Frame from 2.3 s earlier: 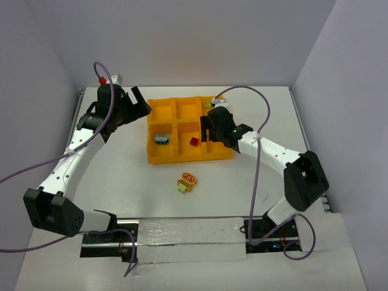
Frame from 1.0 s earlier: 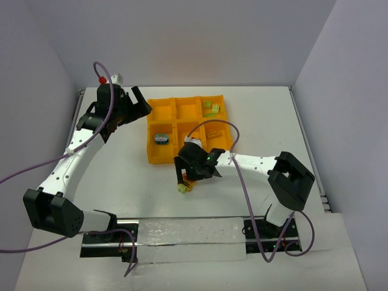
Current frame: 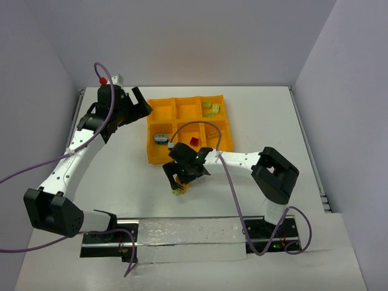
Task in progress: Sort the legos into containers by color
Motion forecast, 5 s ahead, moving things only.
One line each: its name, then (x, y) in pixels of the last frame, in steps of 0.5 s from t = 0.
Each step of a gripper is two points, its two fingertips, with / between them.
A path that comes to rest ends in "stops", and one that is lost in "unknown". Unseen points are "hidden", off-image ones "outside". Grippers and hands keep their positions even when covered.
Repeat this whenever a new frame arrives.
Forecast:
light green lego brick: (176, 192) (175, 192) (175, 192) (175, 192) (173, 192) (174, 192) (175, 192) (178, 192) (179, 185) (189, 162) (188, 153)
yellow lego with black stripes: (180, 188) (177, 188) (176, 187) (175, 187) (176, 187) (176, 187) (176, 187) (176, 187) (177, 182) (188, 158) (188, 148)
robot's left gripper: (133, 116)/(151, 108) (133, 117)/(152, 109) (133, 118)/(152, 110) (133, 118)/(151, 110) (136, 120)/(154, 112) (137, 120)/(155, 112) (138, 120)/(156, 113) (138, 120)/(156, 114) (140, 127)/(157, 120) (139, 140)/(154, 134) (171, 150)/(181, 149)
robot's right gripper: (173, 187)/(190, 179) (172, 190)/(188, 180) (167, 179)/(186, 176) (169, 182)/(188, 179) (171, 181)/(188, 178) (171, 182)/(189, 180) (169, 184)/(189, 183) (167, 186)/(184, 184) (168, 181)/(183, 179) (179, 150)/(194, 151) (177, 141)/(191, 144)

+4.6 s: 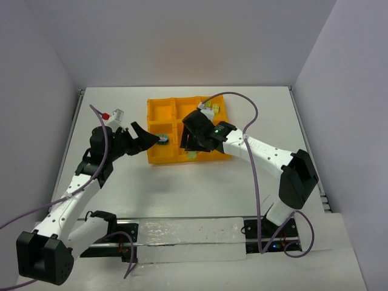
light green lego brick: (192, 155) (187, 152) (184, 151) (182, 150) (181, 149) (179, 149) (175, 149) (177, 155) stops
yellow lego with black stripes: (192, 150) (186, 147) (183, 146) (182, 145) (181, 145) (179, 144) (176, 145) (179, 151) stops
robot's left gripper: (146, 142)/(159, 137) (173, 148)/(182, 148) (175, 153)/(184, 153) (177, 155)/(186, 155) (179, 151)/(186, 149) (180, 150)/(184, 149) (176, 150)/(180, 150) (177, 157)/(179, 157) (180, 157)/(180, 158) stops
robot's right gripper: (183, 145)/(198, 147) (175, 141)/(190, 144) (174, 141)/(189, 144) (173, 139)/(187, 143) (172, 138)/(186, 142) (171, 137)/(185, 141) (169, 137)/(188, 141) (190, 129)/(206, 130) (184, 138)/(192, 135) (184, 144)/(186, 143) (185, 143)/(186, 143)

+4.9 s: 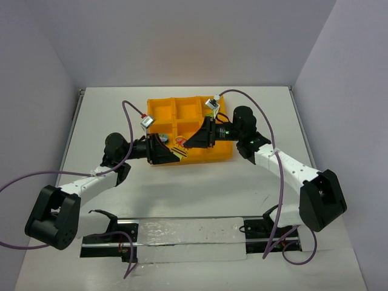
light green lego brick: (178, 156) (177, 157) (177, 145) hidden hidden (212, 107) (208, 112) stops
yellow lego with black stripes: (180, 152) (184, 147) (203, 135) (231, 127) (238, 126) (238, 129) (235, 131) (214, 135) (197, 145) (193, 148) (192, 149)
orange oval lego with red pattern: (182, 142) (187, 139) (208, 129) (237, 122) (246, 121) (246, 123) (242, 125) (221, 129) (202, 136) (197, 138) (196, 139)
robot's left gripper: (180, 157)/(180, 158) (180, 158)/(179, 159) (177, 148)/(179, 148) (184, 107)/(187, 106) (204, 97)/(208, 94) (208, 105)/(216, 101) (205, 107)/(216, 101) (190, 108)/(198, 108) (182, 134)/(184, 141) (186, 138)/(185, 146) (191, 142)/(189, 148)
robot's right gripper: (184, 143)/(186, 143) (189, 141)/(192, 140) (206, 130)/(212, 131) (237, 121)/(245, 124) (244, 123)/(251, 125) (242, 126)/(250, 128) (240, 127)/(248, 129) (219, 130)/(225, 131) (201, 138)/(203, 136) (200, 140)/(201, 138) (198, 141)/(199, 139)

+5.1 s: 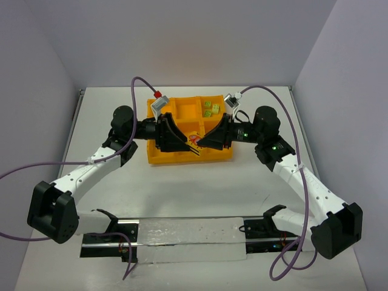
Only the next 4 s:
yellow lego with black stripes: (192, 149) (191, 151) (191, 155) (185, 148) (178, 130) (189, 124) (212, 125) (217, 132) (218, 140)
orange oval lego with red pattern: (196, 139) (195, 139) (197, 135) (211, 123) (221, 133) (214, 145) (210, 141) stops
robot's left gripper: (191, 143)/(190, 148) (191, 144)/(190, 147) (190, 150)/(189, 154) (175, 139)/(178, 140) (170, 124)/(174, 123) (183, 121)/(188, 119) (208, 122)/(213, 121) (209, 123)/(223, 120) (187, 108)/(204, 106)
robot's right gripper: (198, 142)/(199, 139) (197, 142)/(199, 140) (198, 138)/(199, 137) (218, 122)/(225, 123) (220, 135)/(227, 136) (211, 131)/(230, 133) (244, 124)/(265, 131) (248, 126)/(269, 133) (243, 127)/(264, 133)

